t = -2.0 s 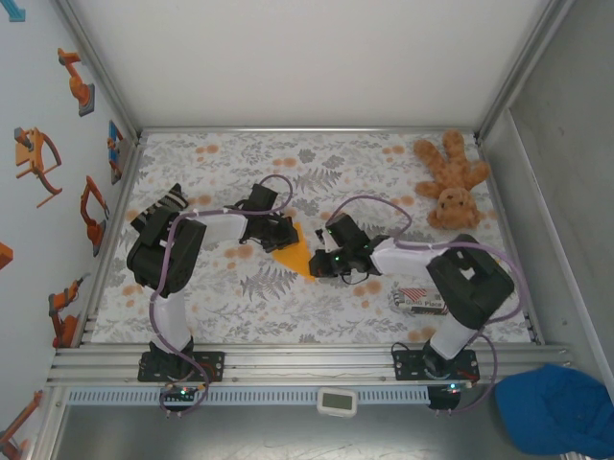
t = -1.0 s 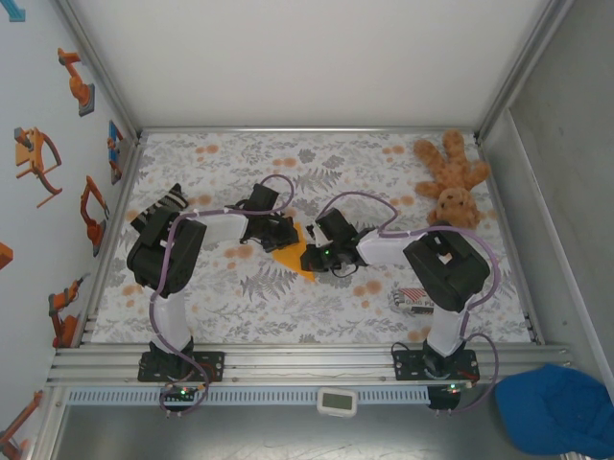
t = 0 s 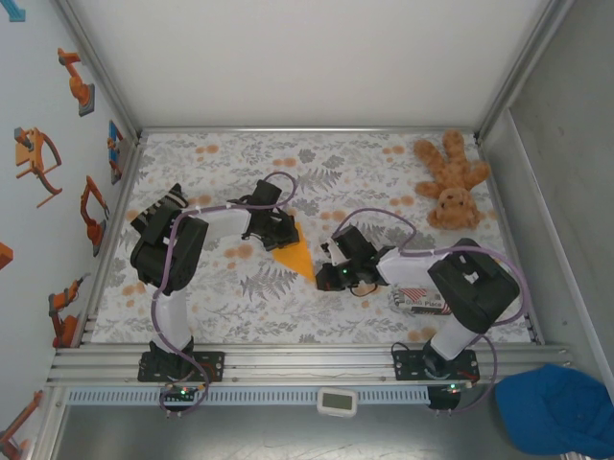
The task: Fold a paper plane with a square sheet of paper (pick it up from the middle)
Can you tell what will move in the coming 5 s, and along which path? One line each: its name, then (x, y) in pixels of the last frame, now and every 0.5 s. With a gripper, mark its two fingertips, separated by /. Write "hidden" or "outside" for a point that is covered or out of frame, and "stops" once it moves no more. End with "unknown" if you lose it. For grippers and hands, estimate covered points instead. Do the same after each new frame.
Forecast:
orange folded paper: (292, 248) (290, 248) (289, 247) (288, 247) (287, 227) (283, 192) (285, 186) (289, 183) (289, 184) (287, 191) (262, 203)
robot's left gripper: (296, 243)/(296, 243) (290, 228)/(297, 225) (251, 242)/(265, 232) (250, 242)/(264, 231) (254, 225)/(268, 213) (282, 205)/(288, 200) (289, 193)/(290, 191) (291, 194)/(292, 193) (293, 194)/(293, 193) (290, 204)/(290, 204) (270, 207)/(270, 208)
robot's right gripper: (316, 285)/(316, 285) (316, 260)/(325, 261) (299, 237)/(309, 240) (295, 238)/(296, 238) (294, 211)/(294, 211) (293, 185)/(293, 185) (298, 177)/(298, 177) (298, 176)/(298, 176) (302, 177)/(302, 178) (321, 181)/(328, 186) (355, 194)/(380, 200)

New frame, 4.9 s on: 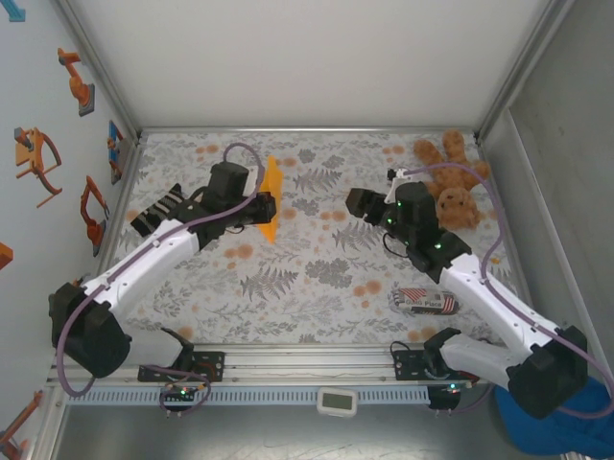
orange folded paper: (270, 197) (251, 215) (259, 221) (269, 226) (276, 229) (280, 229) (280, 229) (279, 228) (287, 228) (306, 238) (317, 247)
robot's left gripper: (274, 205)/(274, 205) (258, 220)/(259, 220) (268, 230)/(269, 230) (273, 234)/(277, 237) (297, 242)/(310, 247) (272, 232)/(293, 229) (268, 238)/(288, 232) (268, 236)/(288, 230) (272, 236)/(288, 229) (298, 254)/(308, 249) (303, 258)/(309, 254)
robot's right gripper: (351, 192)/(371, 197) (373, 202)/(405, 210) (384, 210)/(414, 220) (385, 213)/(415, 224) (384, 214)/(414, 226) (379, 216)/(408, 227) (374, 217)/(404, 229) (373, 218)/(402, 230) (360, 226)/(385, 237) (332, 241)/(346, 250) (331, 255)/(340, 265)

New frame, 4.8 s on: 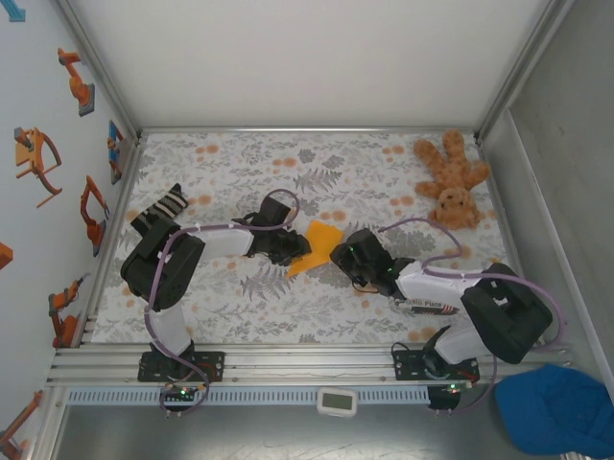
orange folded paper: (317, 247) (317, 247) (317, 247) (317, 246) (329, 243) (334, 243) (338, 242) (337, 241) (337, 244) (336, 247) (334, 250)
robot's left gripper: (303, 258)/(310, 254) (303, 258)/(309, 254) (302, 258)/(308, 255) (299, 252)/(308, 249) (304, 249)/(319, 256) (321, 254)/(332, 269) (325, 251)/(332, 262) (324, 253)/(330, 261) (325, 254)/(329, 260) (325, 260)/(327, 263) (324, 265)/(325, 267)
robot's right gripper: (334, 254)/(344, 264) (327, 254)/(334, 263) (322, 251)/(325, 256) (326, 250)/(326, 250) (337, 243)/(337, 243) (342, 241)/(342, 241) (341, 241)/(341, 241) (340, 241)/(340, 241) (340, 242)/(340, 242) (348, 229)/(355, 245) (361, 233)/(369, 249)

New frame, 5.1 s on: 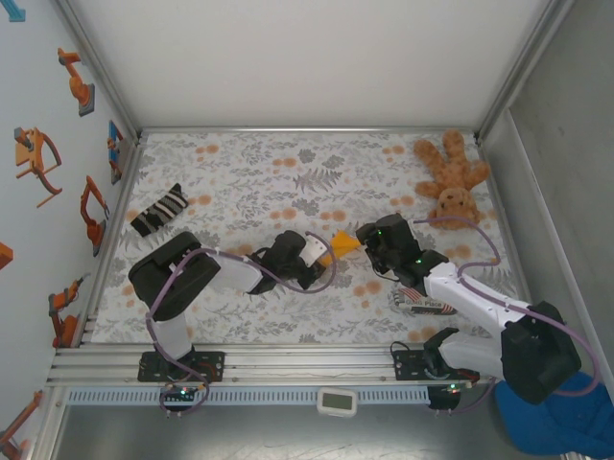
robot's right gripper: (361, 233)/(370, 250) (362, 235)/(372, 251) (349, 241)/(359, 250) (333, 248)/(338, 253) (324, 242)/(328, 245) (327, 236)/(330, 239) (339, 242)/(346, 247) (333, 234)/(353, 244) (332, 242)/(351, 251) stops

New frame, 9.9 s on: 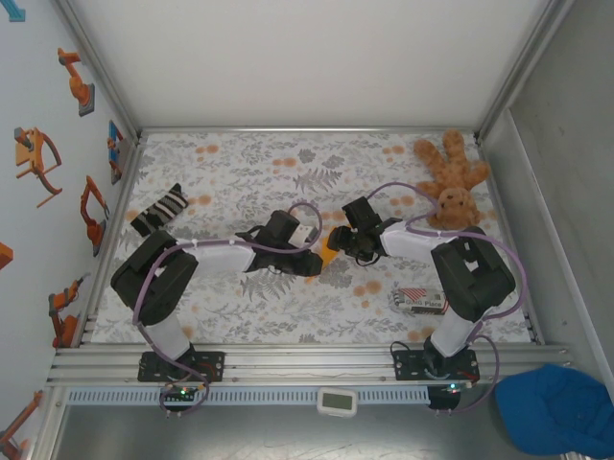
robot's right gripper: (334, 245)/(352, 252) (334, 245)/(352, 252) (336, 246)/(352, 252) (336, 247)/(353, 253) (338, 248)/(353, 253) (334, 243)/(354, 250) (333, 240)/(338, 242) (323, 251)/(326, 252) stops

